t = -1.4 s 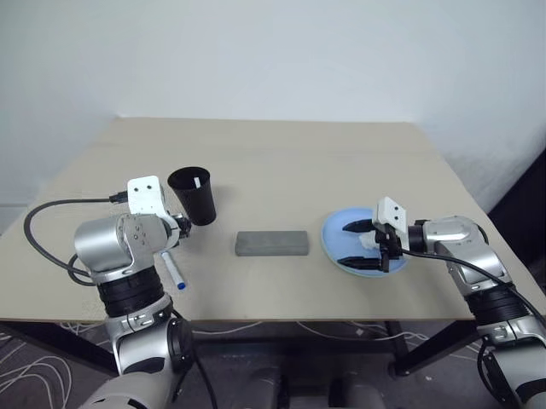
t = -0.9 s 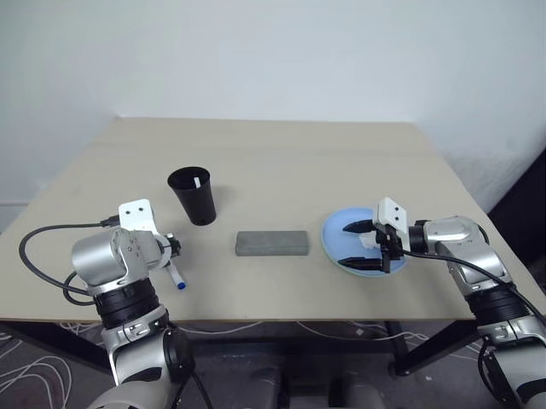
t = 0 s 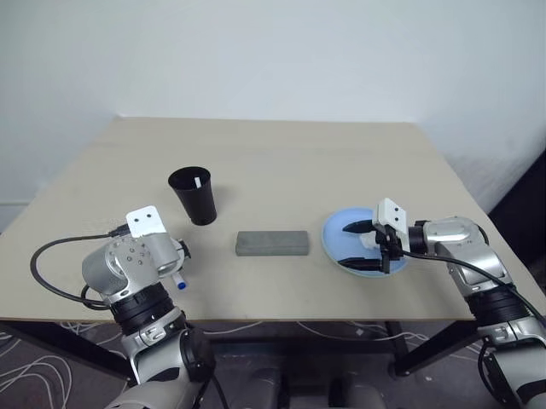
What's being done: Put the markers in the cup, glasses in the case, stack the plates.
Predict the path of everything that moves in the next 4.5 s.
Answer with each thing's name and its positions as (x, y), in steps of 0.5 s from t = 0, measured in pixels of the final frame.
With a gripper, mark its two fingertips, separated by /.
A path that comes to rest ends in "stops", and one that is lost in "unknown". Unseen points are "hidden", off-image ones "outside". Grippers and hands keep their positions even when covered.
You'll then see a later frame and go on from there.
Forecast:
white marker with blue cap: (172, 269) (171, 271) (170, 273) hidden (162, 125) (179, 136) (183, 154) (187, 180) (187, 191) (187, 191)
left gripper: (154, 269)/(181, 262) (161, 272)/(177, 267) (137, 249)/(147, 246) (116, 178)/(126, 176) (156, 128)/(166, 126) (174, 139)/(183, 138) (174, 148)/(190, 147) (166, 149)/(199, 150) (153, 169)/(190, 178) (136, 196)/(170, 206)
right gripper: (342, 229)/(337, 262) (342, 230)/(337, 263) (342, 229)/(337, 262) (341, 227)/(336, 260) (341, 226)/(335, 258) (344, 223)/(338, 255) (347, 219)/(341, 250) (347, 218)/(341, 249) (354, 214)/(346, 245) (361, 211)/(351, 241)

